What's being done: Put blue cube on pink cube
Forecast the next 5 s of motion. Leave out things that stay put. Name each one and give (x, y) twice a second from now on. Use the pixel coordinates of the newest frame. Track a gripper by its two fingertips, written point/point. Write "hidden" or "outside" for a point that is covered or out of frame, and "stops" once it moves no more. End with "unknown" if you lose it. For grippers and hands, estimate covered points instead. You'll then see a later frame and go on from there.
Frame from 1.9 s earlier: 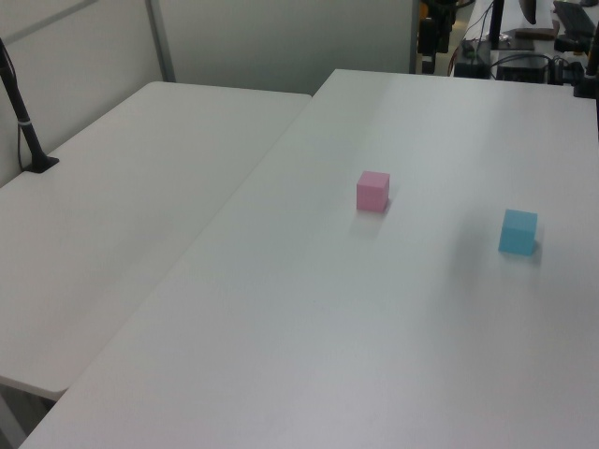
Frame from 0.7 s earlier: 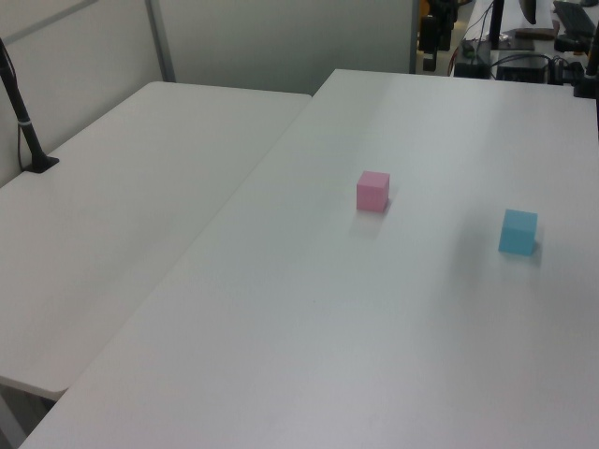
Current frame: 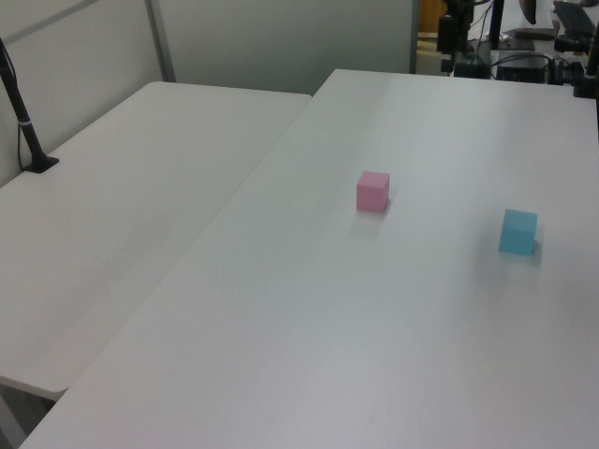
gripper: (459, 53)/(446, 72) (499, 60)/(489, 79) (530, 80)/(525, 101) (538, 124)/(538, 147) (539, 144)/(539, 168) (541, 150)/(541, 174) (539, 163)/(539, 187) (527, 186)/(527, 211) (520, 205)/(522, 232) (520, 214)/(522, 240) (517, 222)/(518, 240)

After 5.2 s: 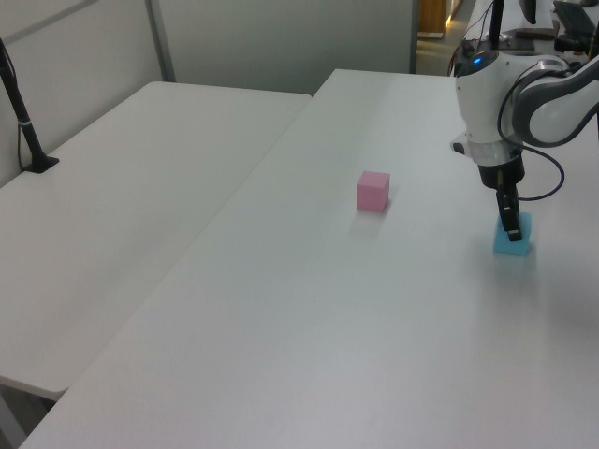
blue cube: (512, 233) (506, 197) (493, 154) (464, 132) (421, 133) (402, 145) (389, 155) (380, 160) (378, 165) stops
gripper: (515, 222)/(516, 240) (509, 191)/(511, 209) (499, 138)/(499, 155) (468, 119)/(466, 135) (424, 125)/(419, 139) (407, 136)/(402, 149) (395, 147)/(390, 161) (385, 150)/(381, 164) (384, 156)/(380, 170) (383, 156)/(379, 171) (380, 149)/(373, 170)

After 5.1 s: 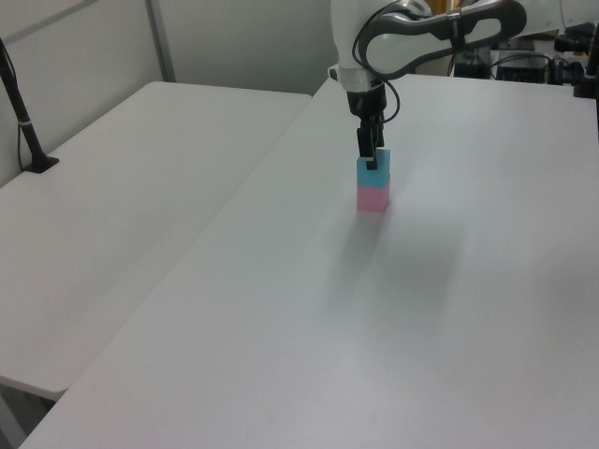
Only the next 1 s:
gripper: (380, 149)/(373, 170) (380, 112)/(373, 132) (417, 57)/(405, 75)

